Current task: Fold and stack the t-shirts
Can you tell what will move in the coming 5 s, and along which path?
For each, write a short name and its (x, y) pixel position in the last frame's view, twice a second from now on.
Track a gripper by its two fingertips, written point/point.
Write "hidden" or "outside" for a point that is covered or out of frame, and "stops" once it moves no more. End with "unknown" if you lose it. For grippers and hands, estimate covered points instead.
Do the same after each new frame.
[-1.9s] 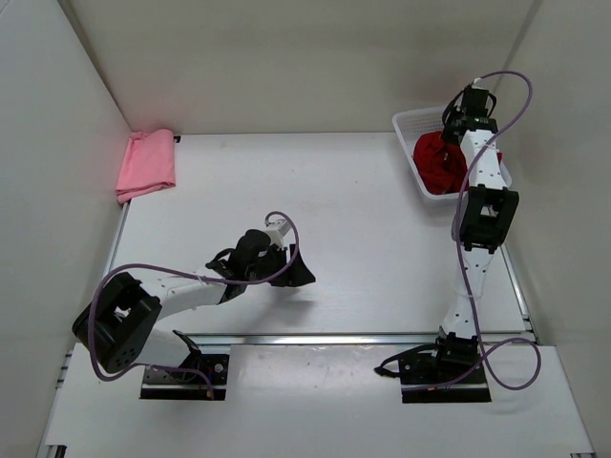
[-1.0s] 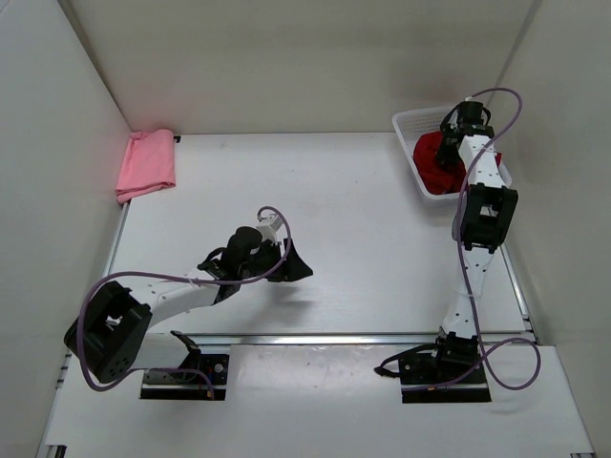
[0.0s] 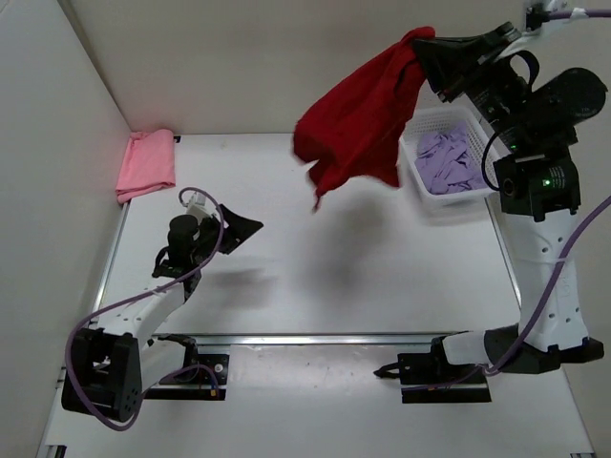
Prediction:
red t-shirt: (361, 118) (297, 250) (301, 263) (301, 263) (303, 262) (310, 248) (317, 236) (319, 236) (320, 241) (317, 231) (316, 232)
robot's left gripper: (251, 233)/(262, 223) (239, 231)/(252, 218) (218, 254)/(241, 240) (223, 255)/(245, 238) (243, 237)/(243, 237) (241, 157)/(241, 157) (205, 265)/(227, 246) (214, 244)/(235, 229) (232, 229)/(232, 229) (200, 223)/(214, 212) (204, 251)/(225, 234)
robot's right gripper: (410, 40)/(411, 40) (379, 217)/(382, 221) (364, 235)/(364, 235) (364, 267)/(378, 270) (366, 259)/(366, 259) (373, 215)/(373, 215) (380, 238)/(380, 238) (379, 239)/(379, 239) (378, 253)/(378, 253) (391, 218)/(391, 218) (389, 216)/(395, 220)

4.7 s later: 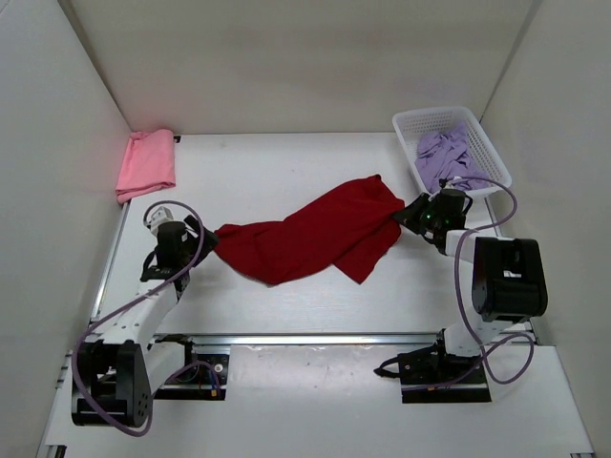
red t-shirt: (316, 232) (316, 232) (316, 232) (316, 232) (316, 232) (316, 232) (316, 232) (316, 232) (316, 232) (315, 219) (312, 177)
robot's left gripper: (195, 253)/(215, 234) (235, 237)/(255, 230) (244, 236)/(258, 234) (241, 243)/(261, 240) (244, 242)/(262, 240) (255, 241)/(262, 240) (256, 232)/(256, 232) (249, 247)/(249, 247) (254, 243)/(254, 243) (246, 214)/(246, 214) (157, 66)/(157, 66)
robot's right gripper: (393, 215)/(394, 215) (383, 222)/(388, 225) (378, 235)/(383, 238) (372, 239)/(377, 241) (368, 242)/(373, 245) (368, 246)/(372, 248) (364, 261)/(372, 263) (357, 278)/(369, 278) (361, 273)/(363, 273) (389, 240)/(389, 240) (452, 73)/(452, 73)

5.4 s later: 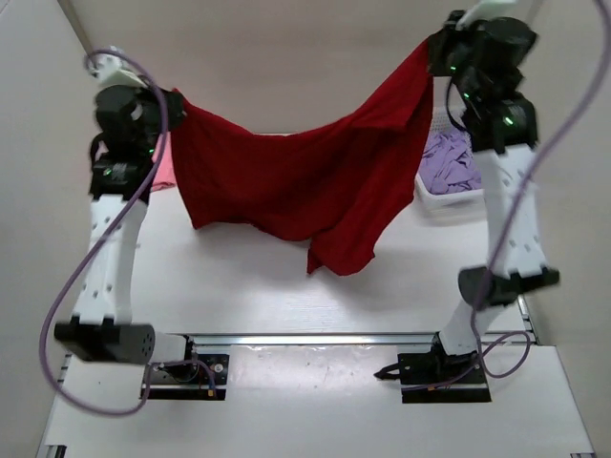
red t-shirt: (309, 174) (307, 175) (305, 176) (299, 205) (302, 209) (302, 205) (300, 198) stops
robot's left gripper: (177, 96)/(177, 96) (192, 94)/(192, 94) (154, 98)/(154, 98) (194, 254)/(194, 254) (190, 244)/(190, 244) (199, 228)/(199, 228) (199, 213)/(199, 213) (201, 210)/(201, 210) (195, 206)/(195, 206) (183, 216)/(192, 202) (187, 247)/(196, 233)
robot's right gripper: (427, 38)/(427, 38) (403, 47)/(403, 47) (457, 99)/(457, 99) (395, 259)/(395, 259) (396, 280)/(396, 280) (407, 244)/(407, 244) (400, 196)/(400, 196) (396, 187)/(396, 187) (395, 184)/(395, 184) (388, 176)/(390, 176) (399, 198)/(399, 198)

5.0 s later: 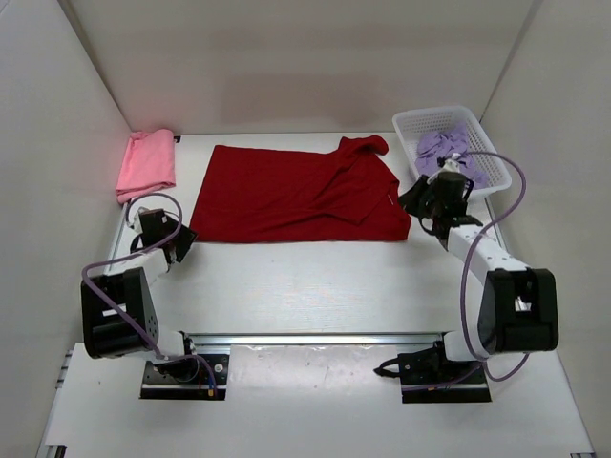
red t-shirt: (300, 194) (300, 194) (301, 201) (303, 222) (304, 229) (304, 229) (304, 229) (305, 229) (305, 229) (303, 230) (301, 239)
robot's left gripper: (187, 247)/(196, 233) (194, 237)/(196, 233) (197, 240)/(197, 240) (188, 268)/(190, 266) (200, 252)/(216, 240) (247, 255)/(256, 251) (253, 260)/(261, 256) (255, 259)/(263, 255) (256, 256)/(264, 252) (254, 268)/(261, 264) (243, 284)/(252, 276)
robot's right gripper: (399, 198)/(399, 198) (400, 237)/(407, 242) (404, 242)/(404, 242) (412, 278)/(412, 278) (399, 254)/(399, 255) (367, 261)/(374, 263) (362, 262)/(365, 264) (348, 230)/(348, 230) (335, 216)/(340, 217) (346, 268)/(346, 268) (343, 287)/(345, 286)

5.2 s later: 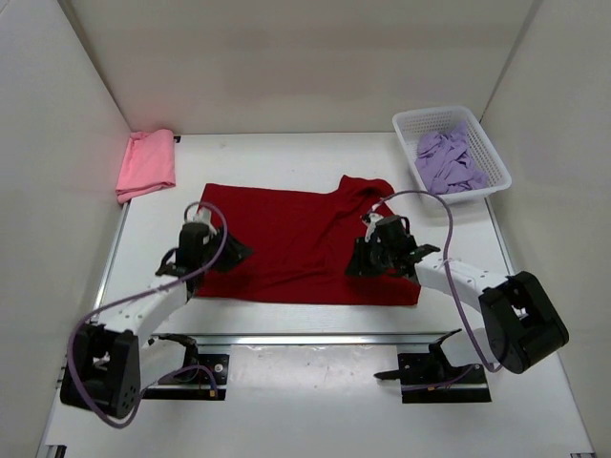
robot's left gripper: (244, 257)/(252, 250) (217, 181)/(227, 173) (200, 185)/(212, 179) (193, 191)/(205, 184) (200, 187)/(212, 179) stops
robot's right gripper: (344, 273)/(347, 273) (341, 269)/(341, 269) (352, 251)/(352, 251) (356, 161)/(358, 161) (336, 178)/(341, 177) (337, 168)/(337, 168) (319, 161)/(322, 160) (331, 170)/(336, 169) (322, 172)/(322, 172) (318, 158)/(326, 158) (339, 144)/(346, 144)

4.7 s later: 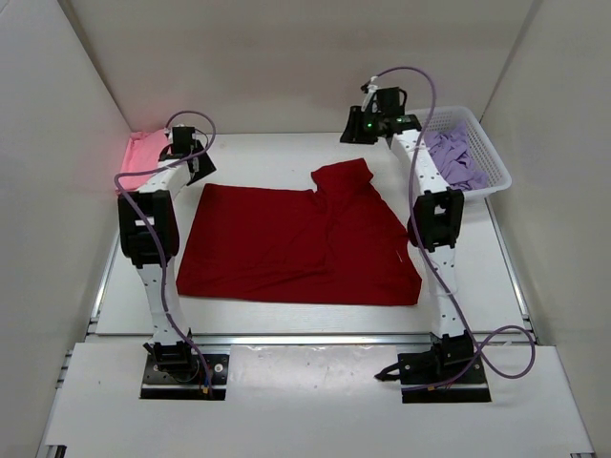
red t-shirt: (301, 241) (301, 241) (301, 241) (301, 241) (301, 241) (301, 240) (301, 240) (301, 240) (300, 240) (298, 246) (293, 253)
robot's left gripper: (196, 178)/(210, 170) (199, 182)/(213, 175) (207, 183)/(219, 178) (201, 192)/(212, 187) (208, 184)/(208, 184) (210, 176)/(210, 176) (212, 183)/(213, 183) (212, 178)/(213, 178) (211, 179)/(211, 179) (214, 181)/(214, 180) (194, 182)/(195, 182)
robot's right gripper: (339, 140)/(346, 140) (335, 148)/(341, 147) (353, 128)/(361, 128) (351, 127)/(359, 127) (353, 131)/(363, 130) (361, 165)/(374, 166) (358, 164)/(364, 164) (357, 162)/(357, 162) (349, 163)/(349, 163) (364, 209)/(364, 209) (381, 215)/(381, 215)

